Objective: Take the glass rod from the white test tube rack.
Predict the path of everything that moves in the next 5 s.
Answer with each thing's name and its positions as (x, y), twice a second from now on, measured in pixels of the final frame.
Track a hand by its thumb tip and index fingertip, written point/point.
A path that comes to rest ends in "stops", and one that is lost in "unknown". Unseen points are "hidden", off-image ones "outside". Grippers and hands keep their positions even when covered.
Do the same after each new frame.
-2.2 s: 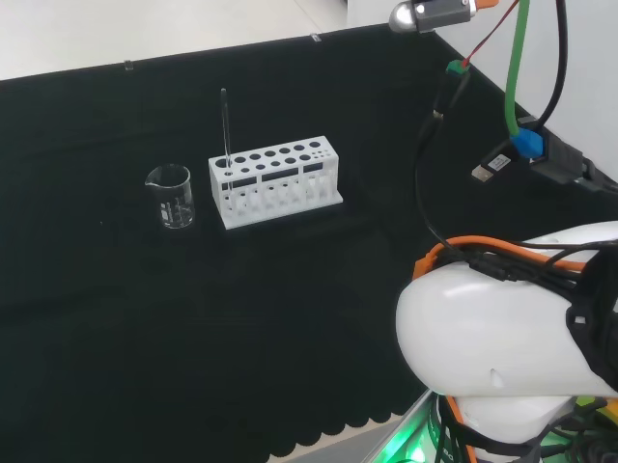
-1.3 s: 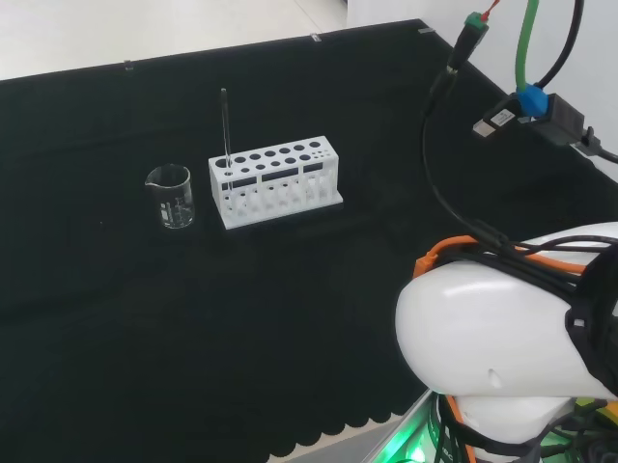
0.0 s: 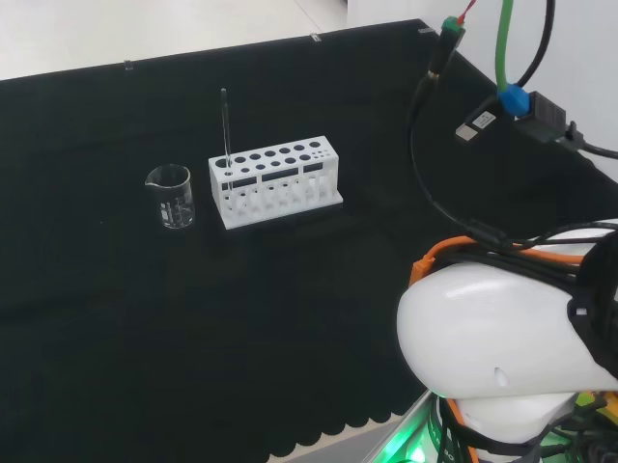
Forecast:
five-fingered robot hand: outside outside outside (237, 7)/(246, 0) (233, 21)/(242, 1) (229, 38)/(238, 2) (222, 59)/(230, 20) (219, 78)/(223, 38) (218, 95)/(219, 57) (219, 109)/(218, 74) (223, 115)/(222, 84)

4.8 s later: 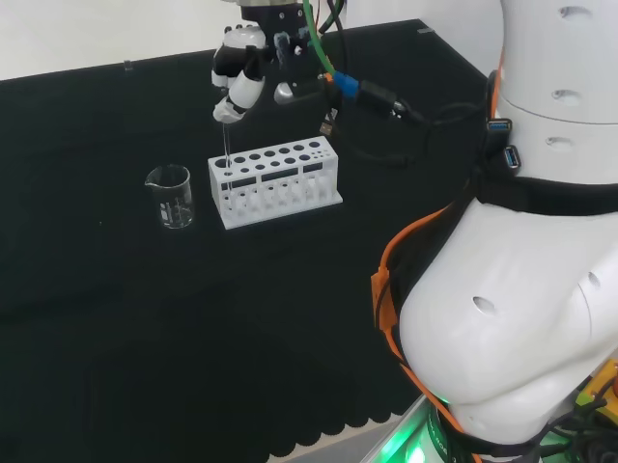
five-fingered robot hand: (220, 115)/(220, 82) (225, 115)/(224, 86) (225, 116)/(224, 91) (224, 117)/(222, 95) (226, 113)/(223, 95) (224, 109)/(223, 95) (227, 114)/(223, 95) (223, 114)/(219, 94) (221, 114)/(218, 97) (220, 110)/(218, 96) (223, 106)/(219, 92)

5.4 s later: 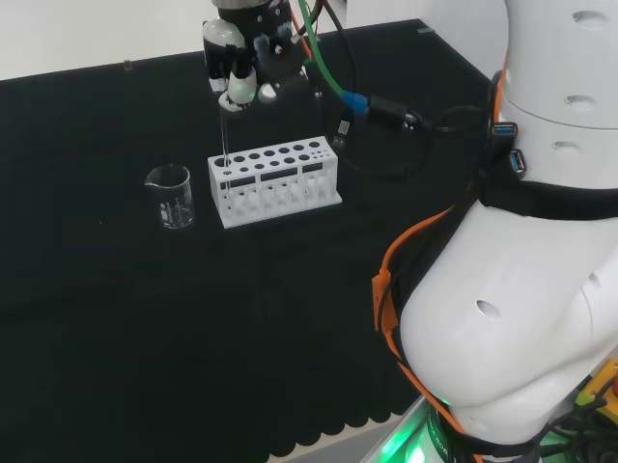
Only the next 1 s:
clear glass rod: (225, 141) (224, 129) (223, 119)
five-fingered robot hand: (225, 102)/(219, 89) (223, 91)/(218, 77) (222, 82)/(217, 67)

